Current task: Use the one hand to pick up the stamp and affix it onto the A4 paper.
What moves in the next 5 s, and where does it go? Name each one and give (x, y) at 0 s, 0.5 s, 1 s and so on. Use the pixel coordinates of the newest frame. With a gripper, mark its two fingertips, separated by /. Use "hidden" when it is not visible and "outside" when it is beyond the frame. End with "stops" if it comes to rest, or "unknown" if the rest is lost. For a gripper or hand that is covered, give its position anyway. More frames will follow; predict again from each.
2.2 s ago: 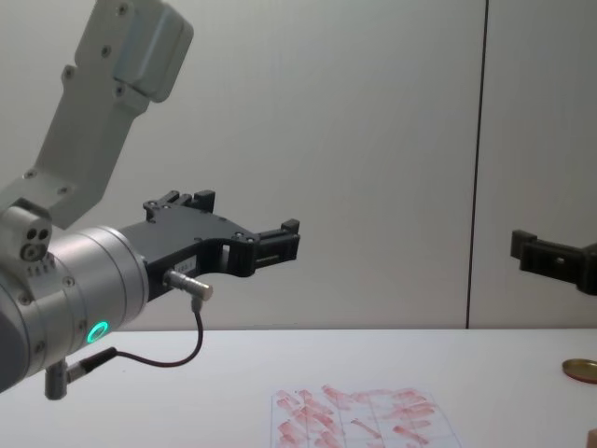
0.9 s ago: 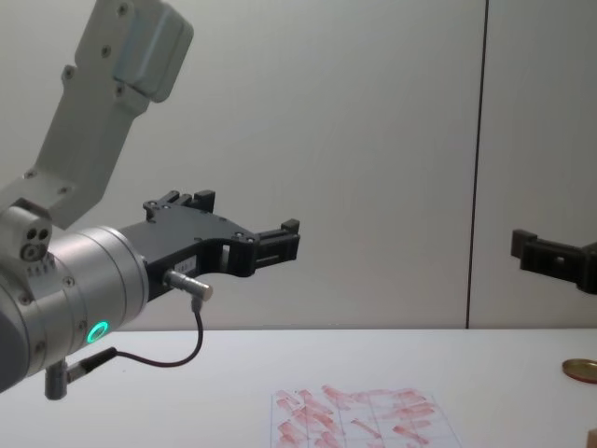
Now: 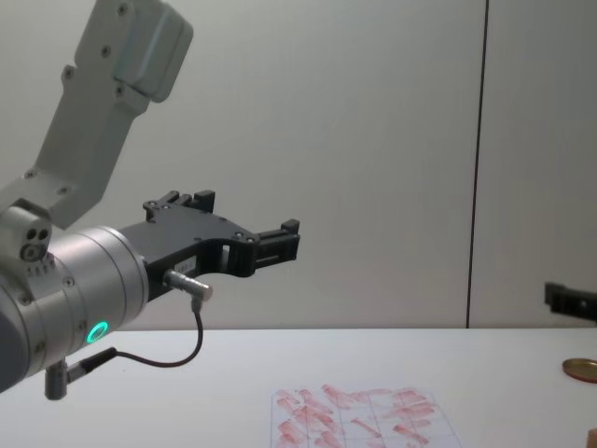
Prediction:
wooden stamp: (593, 441) (593, 441) (593, 441) hidden (594, 441) (595, 440) (593, 427) (590, 422) (590, 433) (588, 442) (580, 429)
right gripper: (551, 293)/(595, 273) (586, 353)/(595, 332) (595, 399)/(595, 379) (582, 433)/(595, 415) (591, 446)/(595, 434) (594, 446)/(595, 438) (586, 430)/(595, 421) (581, 423)/(595, 415) (581, 438)/(595, 430) (579, 446)/(595, 442) (569, 433)/(591, 427)

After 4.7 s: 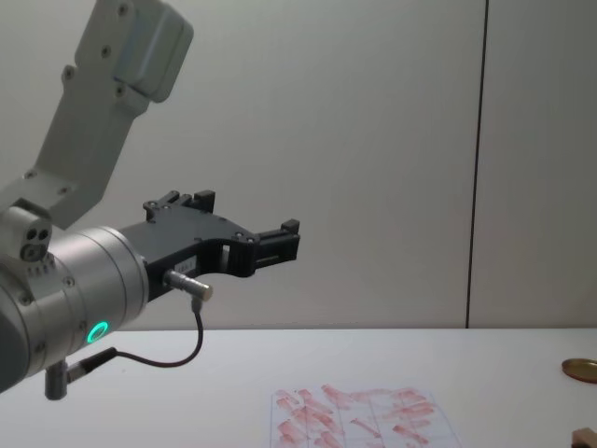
wooden stamp: (586, 442) (576, 420) (567, 399) (533, 343) (476, 383) hidden hidden hidden hidden hidden hidden
right gripper: (576, 446)/(595, 443) (565, 423)/(587, 417) (554, 399)/(576, 390) (518, 343)/(541, 336) (462, 385)/(484, 375) outside outside outside outside outside outside

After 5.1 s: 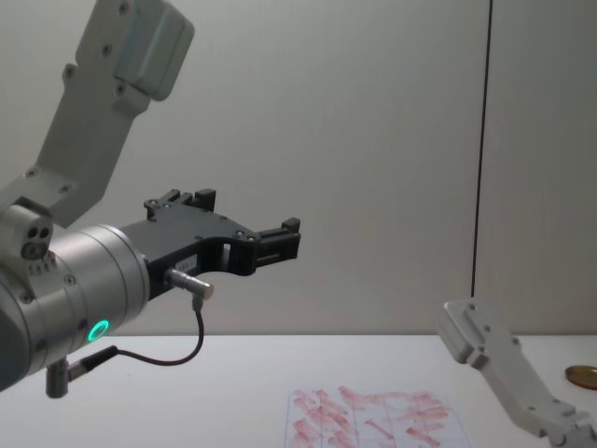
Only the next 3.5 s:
wooden stamp: hidden (408, 428) (419, 309) (491, 305) (564, 361) hidden hidden hidden
right gripper: outside (393, 433)/(417, 424) (403, 315)/(427, 306) (477, 311)/(500, 303) (549, 369)/(574, 361) (550, 391)/(582, 381) (551, 413)/(590, 401) (551, 430)/(595, 417)

